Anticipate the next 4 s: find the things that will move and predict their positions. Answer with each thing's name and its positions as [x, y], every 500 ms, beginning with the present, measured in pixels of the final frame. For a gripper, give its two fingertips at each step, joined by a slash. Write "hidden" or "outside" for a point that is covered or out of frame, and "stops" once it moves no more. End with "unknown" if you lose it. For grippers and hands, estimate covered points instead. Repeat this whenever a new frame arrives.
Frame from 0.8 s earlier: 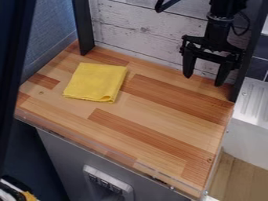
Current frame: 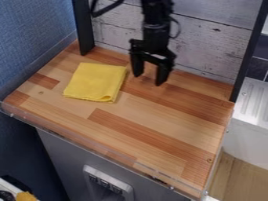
black robot gripper: [137, 76]/[157, 85] [112, 67]/[129, 77] [97, 63]/[110, 72] [97, 65]/[105, 74] [96, 68]/[99, 76] [102, 71]/[107, 79] [116, 60]/[133, 69] [135, 54]/[161, 64] [152, 53]/[182, 62]

